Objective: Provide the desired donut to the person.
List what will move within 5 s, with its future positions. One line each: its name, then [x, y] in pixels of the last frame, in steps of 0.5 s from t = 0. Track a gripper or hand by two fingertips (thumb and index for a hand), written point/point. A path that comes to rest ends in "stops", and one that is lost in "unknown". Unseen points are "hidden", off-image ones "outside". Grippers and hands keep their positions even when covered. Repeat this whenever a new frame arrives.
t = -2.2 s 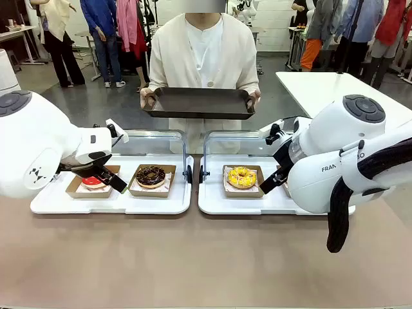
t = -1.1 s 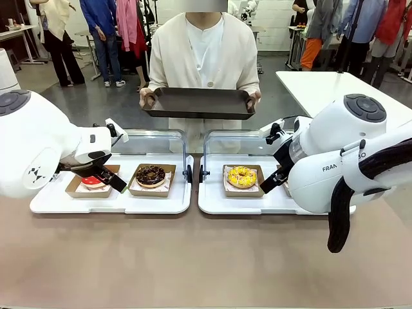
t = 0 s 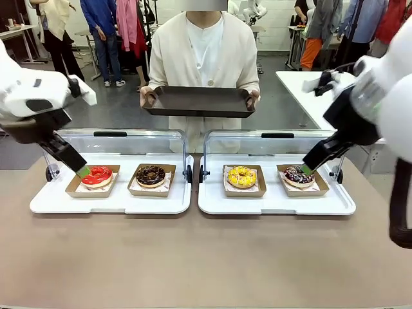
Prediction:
hand on the right: [250, 94]/[249, 105] [251, 94]/[250, 105] [251, 94]/[250, 105] [251, 95]/[250, 106] [251, 94]/[250, 106] [250, 94]/[250, 106] [249, 93]/[249, 105] [248, 93]/[248, 104] [263, 96]/[264, 107] [289, 101]/[292, 113] [315, 107]/[320, 118]
robot's left gripper: [89, 177]/[66, 159] [83, 171]/[60, 152] [80, 164]/[57, 146] [34, 120]/[42, 108] outside/[28, 108] outside outside outside stops
robot's right gripper: [330, 157]/[302, 172] [343, 154]/[313, 170] [346, 148]/[317, 163] [366, 120]/[364, 127] [377, 126]/[398, 132] outside outside outside stops

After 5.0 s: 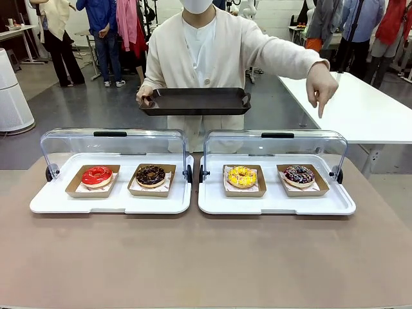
black serving tray: [195, 101] [191, 101] [186, 102] [184, 102] [187, 102] [192, 102] stops
hand on the left: [149, 94]/[147, 104] [145, 94]/[144, 105] [139, 96]/[137, 106] [137, 96]/[135, 106] [141, 96]/[138, 106] [146, 94]/[143, 104] [148, 93]/[145, 103] stops
hand on the right: [315, 107]/[320, 118] [306, 99]/[312, 118] [301, 101]/[305, 124] [297, 98]/[304, 119] [299, 98]/[305, 119] [302, 98]/[307, 118] [302, 97]/[307, 117] [301, 96]/[305, 116] [300, 93]/[304, 113] stops
robot's right gripper: outside outside outside outside outside [407, 130]/outside [358, 150]/[368, 168] [334, 164]/[345, 188] [334, 164]/[345, 188] [325, 167]/[336, 190] [302, 174]/[310, 197]

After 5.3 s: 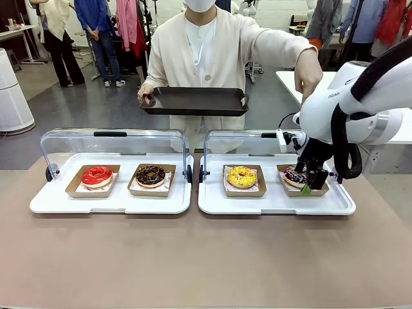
chocolate donut with colorful sprinkles in cardboard box: [302, 180] [302, 180] [302, 180] [302, 180] [302, 180] [302, 180] [307, 177] [318, 168] [329, 159] [334, 146] [333, 135]
hand on the right: [299, 91]/[303, 111] [299, 92]/[303, 112] [301, 93]/[305, 113] [302, 95]/[305, 113] [301, 95]/[305, 114] [297, 92]/[298, 106] [285, 88]/[284, 97] [271, 91]/[270, 102] [258, 94]/[257, 107] [249, 95]/[248, 109] [250, 94]/[249, 108]
robot's right gripper: [298, 172]/[304, 193] [295, 171]/[302, 192] [293, 175]/[301, 195] [291, 183]/[300, 203] [291, 191]/[296, 203] [292, 195]/[293, 198] [292, 195]/[292, 196] [293, 191]/[293, 192] [312, 181]/[312, 181] [322, 149]/[322, 149] [317, 146]/[317, 146]

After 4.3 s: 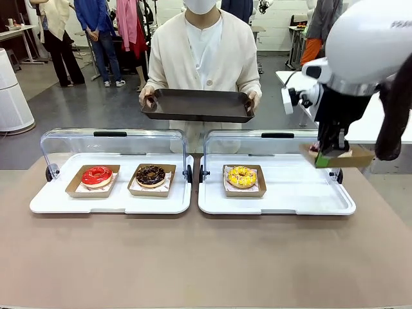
chocolate donut with colorful sprinkles in cardboard box: [335, 154] [333, 135] [334, 134] [335, 134] [335, 134] [307, 98] [262, 79] [245, 88] [246, 102] [245, 100] [242, 101]
black serving tray: [198, 105] [197, 104] [196, 105] [196, 117] [196, 121] [197, 120] stops
hand on the left: [151, 94]/[149, 106] [149, 93]/[147, 105] [144, 94]/[141, 107] [136, 102]/[135, 118] [135, 105]/[134, 122] [135, 104]/[134, 121] [135, 103]/[134, 120] stops
hand on the right: [250, 96]/[248, 109] [248, 94]/[247, 108] [253, 93]/[253, 109] [256, 101]/[258, 120] [259, 105]/[260, 124] [260, 104]/[261, 123] [260, 102]/[261, 121] [261, 102]/[261, 120] [265, 100]/[261, 119] [265, 99]/[260, 118] [283, 94]/[261, 120]
robot's right gripper: [320, 163]/[321, 163] [317, 146]/[317, 147] [318, 144]/[318, 145] [318, 144]/[318, 145] [318, 144]/[318, 145] [294, 115]/[294, 115] [237, 85]/[237, 85] [226, 97]/[226, 97] [228, 109]/[228, 109] [228, 107]/[228, 107] [225, 110]/[225, 110]

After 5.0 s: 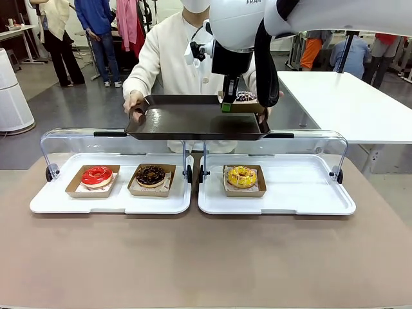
chocolate donut with colorful sprinkles in cardboard box: [242, 101] [240, 110] [237, 111] [235, 111] [232, 111] [230, 109] [230, 102] [229, 102] [229, 104] stops
black serving tray: [198, 118] [200, 118] [197, 119] [195, 119] [193, 119] [192, 116] [194, 108] [196, 106] [198, 107] [200, 107] [202, 107]
hand on the left: [137, 102]/[136, 118] [138, 102]/[137, 119] [136, 103]/[135, 120] [134, 104]/[133, 120] [131, 104]/[132, 120] [130, 101]/[131, 118] [136, 95]/[136, 110] [145, 95]/[144, 109] [150, 95]/[148, 109] [152, 95]/[151, 108] [153, 95]/[152, 108]
hand on the right: [283, 94]/[261, 120] [284, 95]/[264, 121] [281, 94]/[262, 121] [278, 94]/[259, 121] [271, 95]/[257, 120] [265, 94]/[255, 117] [268, 84]/[253, 109] [262, 85]/[248, 106] [261, 89]/[248, 108] [262, 88]/[250, 108] [264, 87]/[251, 108]
robot's right gripper: [225, 110]/[225, 110] [224, 117]/[224, 121] [223, 112]/[221, 122] [224, 105]/[221, 122] [224, 106]/[222, 123] [284, 105]/[284, 127] [327, 129]/[330, 149] [328, 126]/[331, 147] [329, 126]/[332, 147] [329, 126]/[332, 147] [338, 127]/[357, 146]

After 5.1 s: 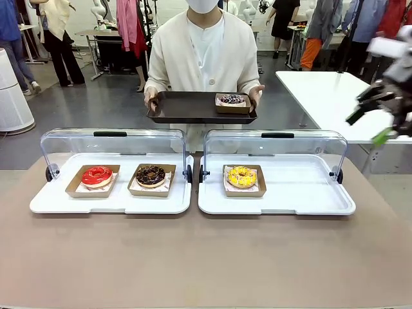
chocolate donut with colorful sprinkles in cardboard box: [233, 103] [232, 103] [230, 104] [230, 101] [229, 98] [226, 97] [222, 98] [219, 98] [220, 98] [222, 99] [226, 99]
black serving tray: [202, 107] [201, 107] [199, 108] [199, 105] [198, 103] [196, 103] [191, 103] [187, 103] [188, 104] [189, 104] [192, 104]
hand on the left: [153, 95]/[153, 108] [153, 95]/[151, 108] [151, 97]/[149, 109] [151, 96]/[149, 108] [151, 96]/[149, 106] [149, 96]/[147, 106] [144, 97]/[144, 107] [141, 97]/[141, 108] [141, 98]/[141, 108] [143, 97]/[143, 108] [147, 96]/[145, 107]
hand on the right: [264, 87]/[252, 108] [264, 87]/[251, 108] [262, 89]/[249, 109] [258, 92]/[249, 108] [253, 94]/[248, 107] [248, 98]/[246, 112] [243, 103]/[242, 120] [238, 106]/[239, 127] [238, 105]/[239, 127] [239, 104]/[241, 126] [242, 103]/[244, 125]
robot's right gripper: [352, 123]/[377, 143] outside outside outside outside outside outside outside outside outside outside

